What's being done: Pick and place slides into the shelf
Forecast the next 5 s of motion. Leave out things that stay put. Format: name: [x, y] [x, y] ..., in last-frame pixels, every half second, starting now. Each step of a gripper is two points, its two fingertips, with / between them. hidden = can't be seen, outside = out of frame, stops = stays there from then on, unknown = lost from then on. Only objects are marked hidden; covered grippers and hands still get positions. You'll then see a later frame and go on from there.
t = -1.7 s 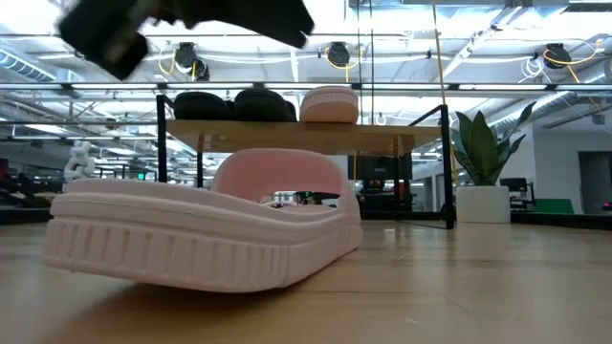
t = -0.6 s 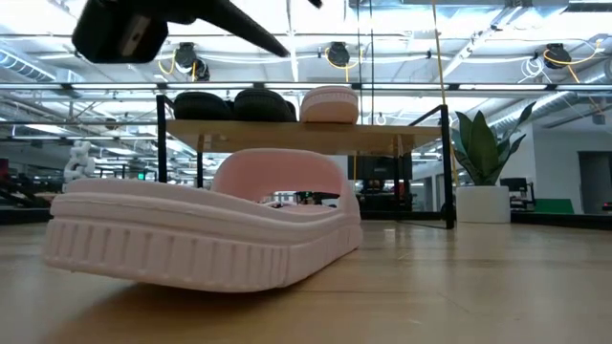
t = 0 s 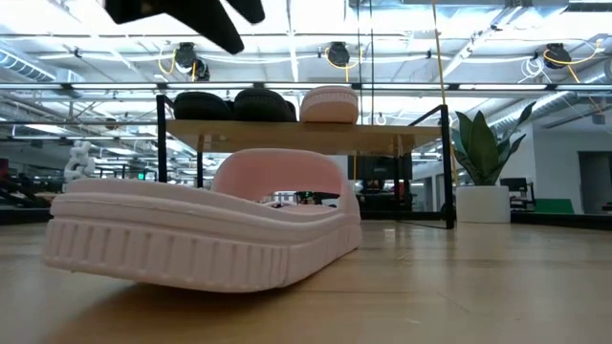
pink slide sandal: [212, 226] [212, 226] [212, 226] [213, 224] [214, 191] [345, 36] [386, 19] [393, 66] [392, 89] [397, 96] [392, 104]
robot's left gripper: [239, 48]/[257, 22] [251, 115]/[255, 110] [256, 124]/[252, 125] [282, 159]/[277, 171] [287, 184]/[287, 185] [349, 4]/[349, 4] [365, 4]/[365, 4] [378, 69]/[378, 69] [373, 88]/[373, 88] [377, 103]/[377, 103] [366, 108]/[366, 108]

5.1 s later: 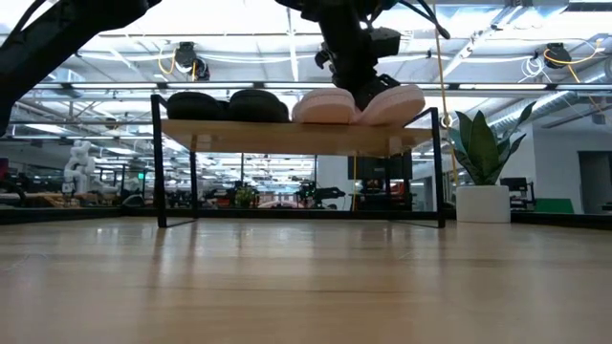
robot's left gripper: [365, 106]/[365, 106] [364, 108]/[364, 108] [368, 109]/[372, 112] [366, 107]/[375, 112] [376, 97]/[385, 102] [379, 38]/[390, 41] outside [128, 56]/[145, 52] [101, 107]/[121, 100] [133, 154]/[153, 147] [150, 132]/[168, 125]
robot's right gripper: outside outside outside outside outside outside outside [492, 20]/[492, 24] outside outside outside

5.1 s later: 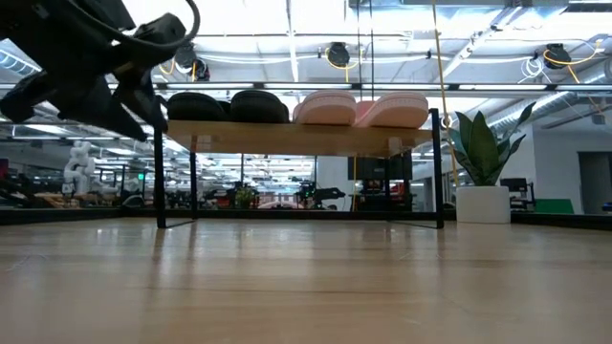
pink slide sandal: [392, 110] [392, 110] [392, 110] [392, 110] [392, 110] [390, 111] [390, 111] [390, 111] [384, 111] [379, 111] [377, 111]
robot's left gripper: [148, 137]/[167, 131] [150, 146]/[168, 140] [151, 145]/[181, 137] [153, 146]/[186, 138] [165, 154]/[197, 150] [153, 164]/[187, 158] [155, 170]/[187, 168] [157, 177]/[179, 178] [156, 180]/[169, 181] [152, 178]/[165, 179] [156, 174]/[168, 175]

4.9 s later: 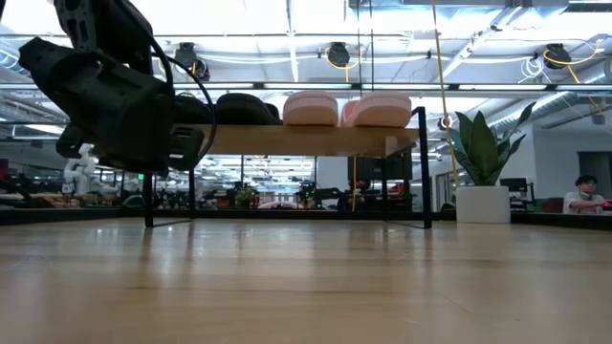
wooden shelf with black frame: [285, 149] [287, 150] [289, 151] [289, 151] [294, 150] stops
robot's left gripper: [155, 175]/[167, 176] [164, 172]/[176, 173] [161, 179]/[174, 181] [162, 178]/[175, 179] [160, 174]/[185, 176] [143, 162]/[170, 167] [124, 162]/[153, 166] [123, 163]/[152, 167] [126, 162]/[155, 168] [126, 161]/[154, 168] [118, 156]/[147, 163]

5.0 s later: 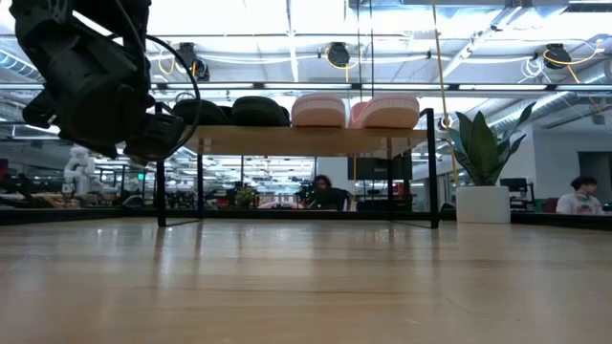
robot's left gripper: [118, 156]/[147, 163] [54, 162]/[89, 173] [108, 0]/outside outside [81, 79]/[81, 44] [112, 112]/[115, 89] [117, 104]/[125, 90] [129, 114]/[138, 102] [180, 129]/[182, 116] [157, 101]/[157, 87] [143, 108]/[139, 93]
robot's right gripper: outside outside outside [511, 15]/[510, 19] [510, 80]/[508, 85] [491, 99]/[491, 102] [486, 85]/[485, 89] [487, 91]/[486, 95] [488, 93]/[487, 97] [491, 85]/[490, 88] [484, 98]/[483, 101]

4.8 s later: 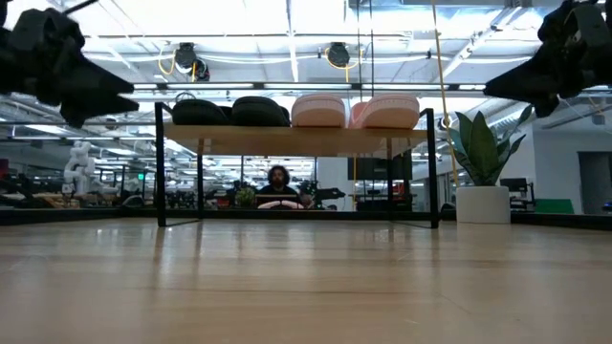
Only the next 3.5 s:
robot's right gripper: [488, 87]/[486, 90] [479, 104]/[478, 107] stops

